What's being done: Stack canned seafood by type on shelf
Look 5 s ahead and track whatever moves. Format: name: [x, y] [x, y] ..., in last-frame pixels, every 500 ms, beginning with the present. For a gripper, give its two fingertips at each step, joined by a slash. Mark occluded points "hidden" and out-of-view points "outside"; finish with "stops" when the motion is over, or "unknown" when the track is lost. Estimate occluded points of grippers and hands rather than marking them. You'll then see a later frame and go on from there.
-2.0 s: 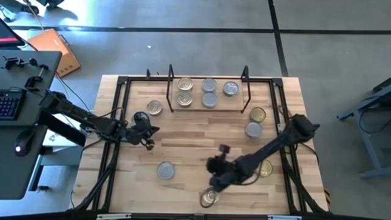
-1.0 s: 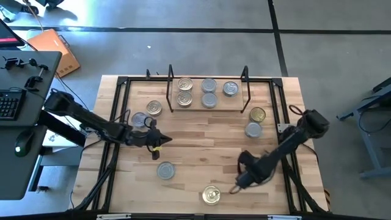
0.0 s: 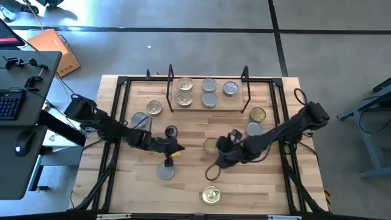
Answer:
gold-lidded can: [212, 146] [210, 145] [209, 144] [207, 143] [206, 145] [205, 146] [205, 146] [206, 147] [210, 140] [211, 137] [209, 137]
robot's left gripper: [184, 149]/[184, 149] [193, 150]/[193, 150] [203, 144]/[203, 144] [200, 148]/[200, 148] [195, 144]/[195, 144] [196, 143]/[196, 143] [198, 144]/[198, 144] [197, 145]/[197, 145] [194, 144]/[194, 144] [196, 143]/[196, 143] [200, 133]/[200, 133]
robot's right gripper: [218, 147]/[220, 144] [217, 157]/[223, 143] [209, 150]/[215, 136] [209, 152]/[214, 140] [211, 153]/[215, 142] [212, 152]/[216, 141] [205, 154]/[208, 140] [207, 155]/[211, 143] [220, 140]/[225, 131] [218, 144]/[222, 132] [211, 146]/[214, 132]

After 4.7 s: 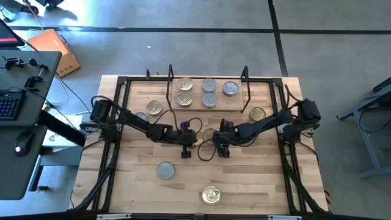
gold-lidded can: [211, 136] [208, 138] [206, 139] [207, 138] [215, 134] [224, 122] [227, 119] [229, 117] [229, 114] [230, 111] [230, 107]
robot's left gripper: [197, 141]/[197, 141] [200, 133]/[200, 133] [201, 134]/[201, 134] [192, 132]/[192, 132] [191, 134]/[191, 134] stops
robot's right gripper: [217, 148]/[219, 134] [207, 144]/[211, 130] [206, 146]/[209, 133] [209, 147]/[213, 136] [218, 142]/[222, 131] [221, 122]/[229, 113] [223, 126]/[227, 116] [224, 125]/[226, 115] [223, 122]/[224, 112] [221, 122]/[221, 113] [223, 119]/[224, 114]

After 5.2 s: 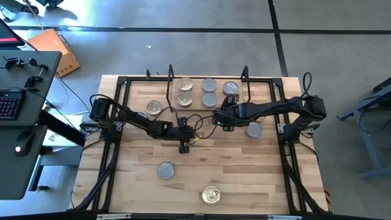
grey-lidded can: [166, 170] [166, 170] [166, 170] [166, 170] [166, 170] [166, 170] [166, 170] [166, 170] [166, 170] [174, 162] [184, 154]
robot's left gripper: [193, 136]/[193, 136] [193, 136]/[193, 136] [193, 136]/[193, 136] [193, 136]/[193, 136] [193, 136]/[193, 136] [191, 146]/[191, 146] [180, 154]/[180, 154] [156, 169]/[156, 169] [160, 169]/[160, 169] [173, 159]/[173, 159] [190, 151]/[190, 151]
robot's right gripper: [226, 110]/[227, 106] [228, 105]/[230, 100] [227, 112]/[229, 103] [228, 108]/[230, 100] [225, 112]/[229, 104] [212, 136]/[216, 127] [190, 154]/[194, 144] [182, 155]/[185, 146] [182, 154]/[184, 145] [184, 154]/[188, 144] [201, 153]/[205, 143]

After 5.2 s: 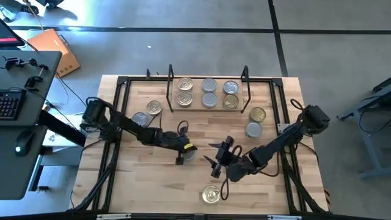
grey-lidded can: [187, 153] [187, 153] [186, 153] [188, 152] [189, 152] [189, 151] [188, 151] [189, 151] [199, 129] [207, 99] [208, 94]
robot's left gripper: [197, 150]/[197, 150] [185, 152]/[185, 152] [187, 148]/[187, 148] [189, 144]/[189, 144] [189, 143]/[189, 143] [189, 143]/[189, 143] [188, 144]/[188, 144] [187, 144]/[187, 144] [182, 154]/[182, 154] stops
robot's right gripper: [204, 154]/[209, 144] [210, 161]/[214, 152] [197, 164]/[200, 154] [195, 165]/[197, 156] [194, 167]/[195, 156] [193, 165]/[191, 155] [190, 155]/[189, 146] [190, 156]/[189, 152] [205, 134]/[206, 130] [208, 94]/[209, 89] [211, 84]/[212, 80]

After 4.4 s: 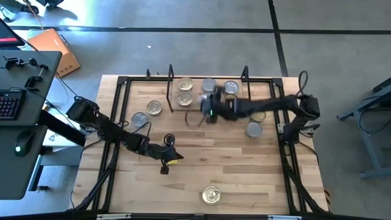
grey-lidded can: [206, 100] [208, 95] [209, 90] [210, 85] stops
robot's right gripper: [207, 101]/[208, 97] [210, 85]/[211, 80] [210, 86]/[212, 80] [210, 88]/[211, 82] [210, 91]/[211, 83] [211, 90]/[212, 81] [210, 89]/[212, 80] [206, 94]/[208, 85] [198, 133]/[200, 123] [199, 160]/[201, 149] [203, 155]/[206, 145]

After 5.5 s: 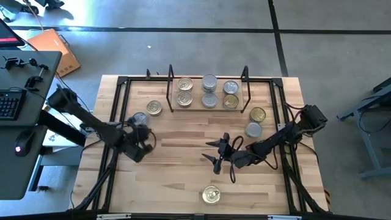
silver pull-tab can: [155, 108] [155, 108] [155, 108] [162, 122] [172, 139] [178, 150] [181, 153] [181, 153] [182, 149] [183, 146] [184, 144]
robot's left gripper: [152, 130]/[152, 130] [149, 112]/[149, 112] [154, 103]/[154, 103] [157, 113]/[157, 113] [167, 137]/[167, 137] [183, 149]/[183, 149] [183, 143]/[183, 143] [180, 143]/[180, 143] [180, 145]/[180, 145] [178, 142]/[178, 142] [181, 142]/[181, 142]
robot's right gripper: [202, 153]/[206, 143] [202, 153]/[205, 143] [202, 153]/[205, 143] [202, 153]/[205, 143] [202, 155]/[205, 145] [201, 155]/[204, 145] [202, 155]/[205, 145] [195, 163]/[197, 152] [188, 165]/[189, 154] [191, 162]/[191, 151] [189, 151]/[188, 141]

